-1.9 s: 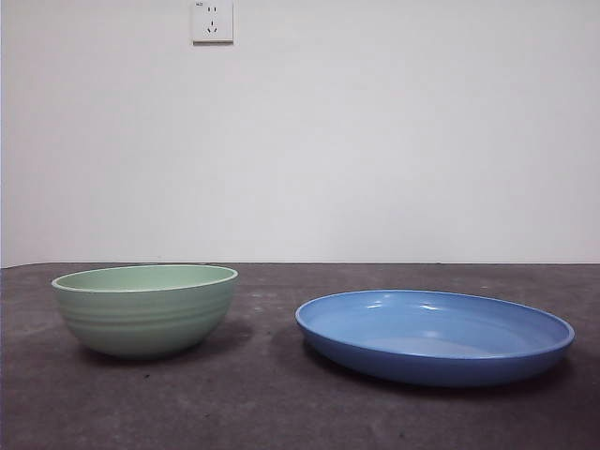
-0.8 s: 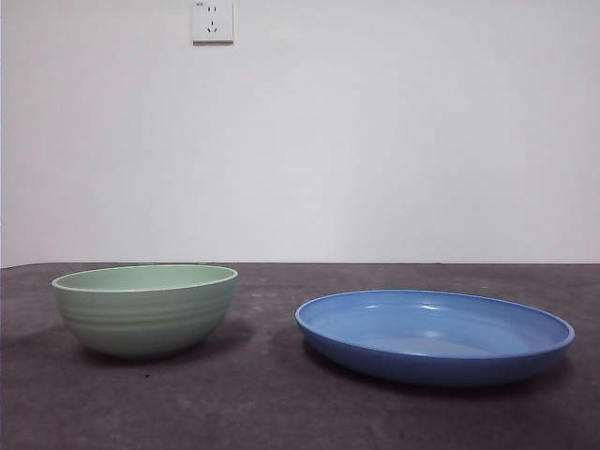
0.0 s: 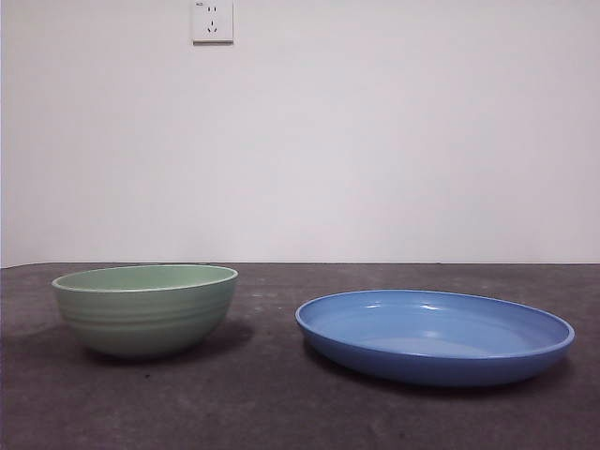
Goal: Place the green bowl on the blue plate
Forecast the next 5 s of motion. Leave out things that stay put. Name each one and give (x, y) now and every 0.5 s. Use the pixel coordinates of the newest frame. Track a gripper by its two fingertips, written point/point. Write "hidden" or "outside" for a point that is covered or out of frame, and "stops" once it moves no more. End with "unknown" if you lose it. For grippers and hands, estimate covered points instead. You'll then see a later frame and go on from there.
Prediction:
green bowl: (144, 310) (144, 310) (144, 310) (144, 310) (144, 310) (144, 310) (139, 309) (119, 306) (136, 268) (212, 197) (327, 236)
left gripper: outside outside outside (0, 141)/(66, 117) (2, 224)/(88, 197) (5, 299)/(99, 274) (24, 316)/(80, 301) (45, 311)/(60, 308) (64, 265)/(74, 264) (138, 189)/(148, 187) (252, 223)/(262, 221)

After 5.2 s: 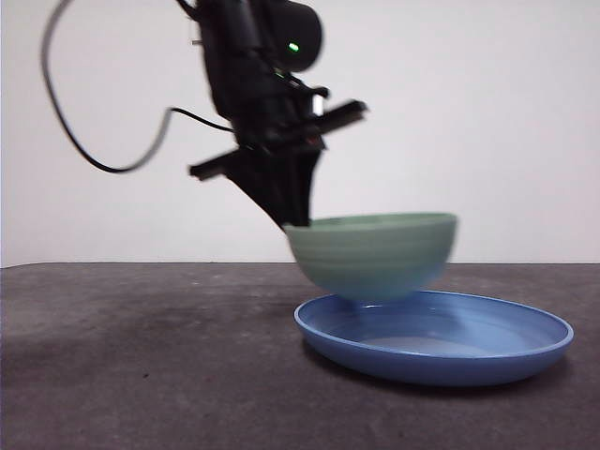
green bowl: (371, 257) (418, 300) (420, 304) stops
left gripper: (296, 243)/(306, 241) (336, 278)/(347, 276) (315, 261)/(373, 252) (298, 200)/(384, 177) outside outside outside outside outside outside outside
right gripper: outside outside outside outside outside outside outside outside (548, 73)/(598, 111) (514, 160)/(598, 196) (526, 233)/(594, 265)

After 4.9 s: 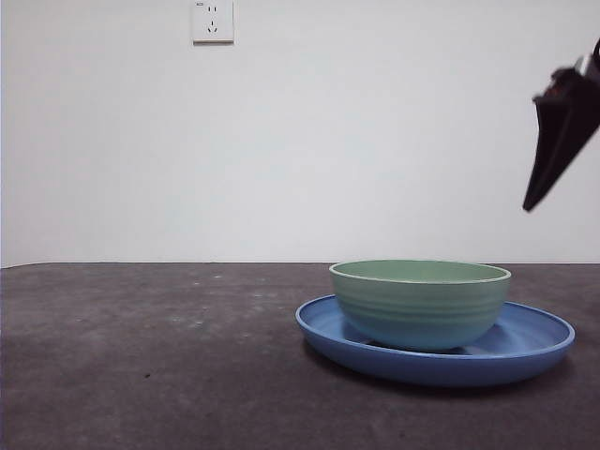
green bowl: (420, 305) (420, 305) (420, 305) (397, 292) (290, 230) (243, 292) (251, 299) stops
blue plate: (434, 337) (434, 337) (434, 337) (415, 324) (299, 260) (252, 325) (256, 331) stops
right gripper: (526, 210)/(598, 244) (525, 290)/(580, 317) (520, 332)/(541, 339) (500, 314)/(512, 317) (391, 256)/(402, 260) (351, 297)/(368, 303) (344, 247)/(390, 272) (393, 90)/(472, 136) outside outside outside

